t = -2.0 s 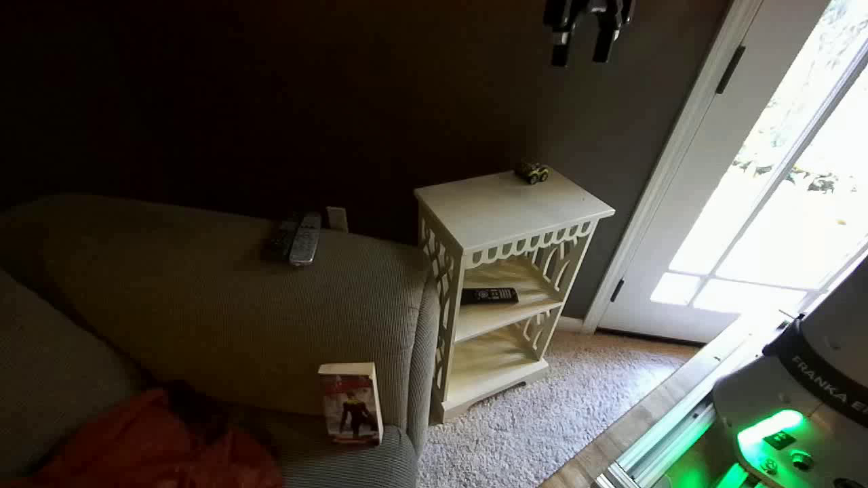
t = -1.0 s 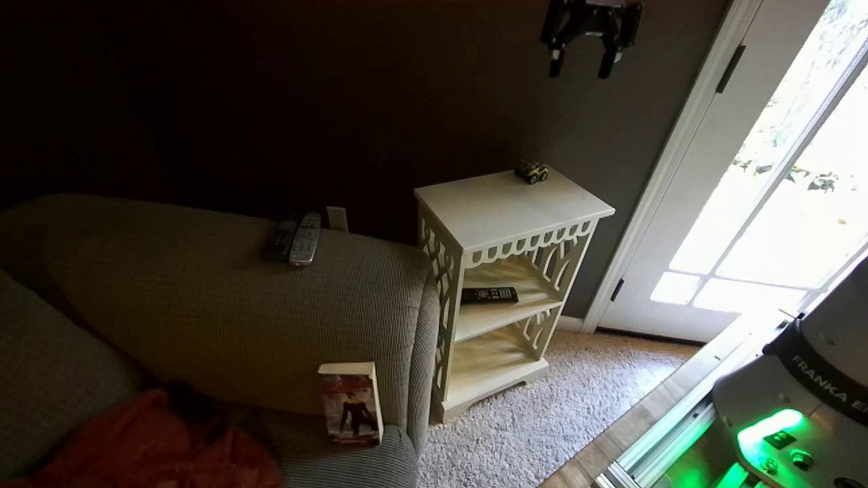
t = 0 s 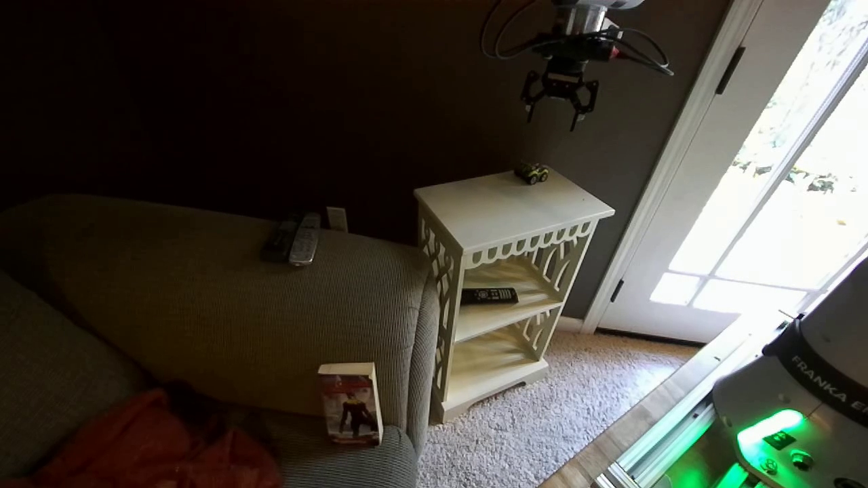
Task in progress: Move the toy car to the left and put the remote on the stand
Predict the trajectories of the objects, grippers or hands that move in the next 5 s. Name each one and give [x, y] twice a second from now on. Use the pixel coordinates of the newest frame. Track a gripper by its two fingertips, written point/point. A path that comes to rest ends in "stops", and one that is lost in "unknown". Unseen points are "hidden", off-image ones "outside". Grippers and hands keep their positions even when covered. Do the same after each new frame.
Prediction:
green and black toy car: [532, 174] [532, 174] [532, 174] [532, 174] [532, 174] [528, 172] [514, 169] [509, 173] [515, 169] [500, 176] [469, 187]
gripper: [570, 130]/[532, 122] [568, 130]/[531, 122] [552, 143]/[523, 131] [552, 159]/[527, 148] [545, 173]/[528, 164] [541, 171]/[527, 165] [528, 167]/[510, 163] [522, 169]/[499, 169] [525, 161]/[501, 163] [514, 169]/[490, 170] [473, 178]/[451, 182]

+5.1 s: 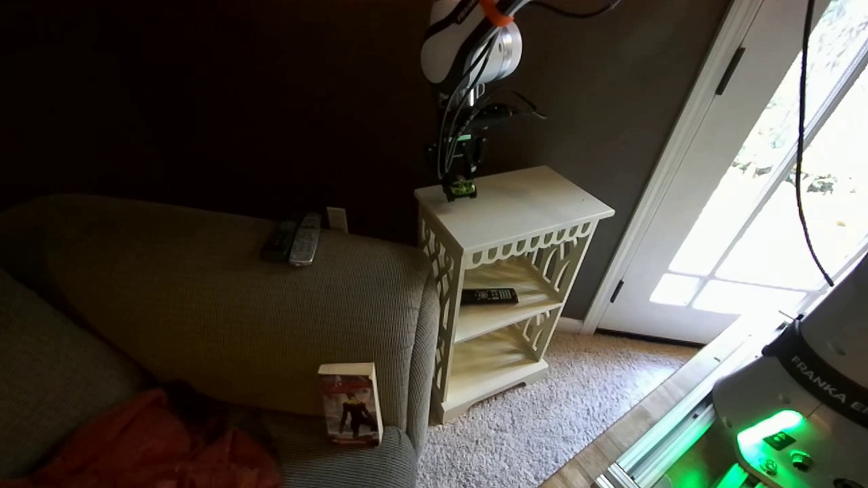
gripper: [467, 180]/[445, 184] [458, 186]/[436, 192] [448, 174]/[416, 183] [413, 161]/[381, 174] [399, 165]/[369, 178] [373, 181]/[333, 188] [360, 211]/[318, 210] [339, 222]/[297, 217] [337, 233]/[297, 227] stops

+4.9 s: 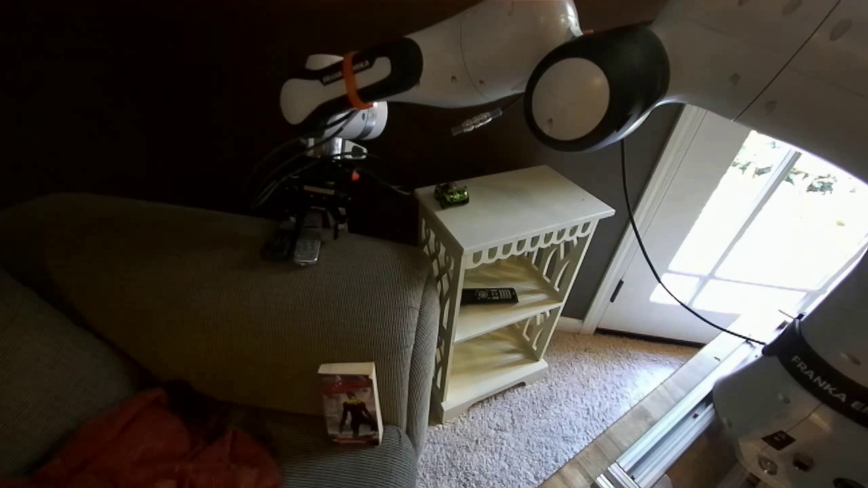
silver remote control: [309, 237] [310, 237] [315, 237] [326, 234] [338, 214] [352, 169] [384, 147] [443, 158] [497, 171] [535, 187] [562, 199]
gripper: [335, 236]/[301, 230] [329, 238]/[296, 232] [332, 241]/[302, 237] [341, 242]/[319, 241] [347, 219]/[323, 224] [350, 152]/[325, 156] [391, 148]/[370, 152] [444, 159]/[428, 162] [522, 176]/[506, 181] [578, 197]/[563, 204] [570, 202]/[555, 208]

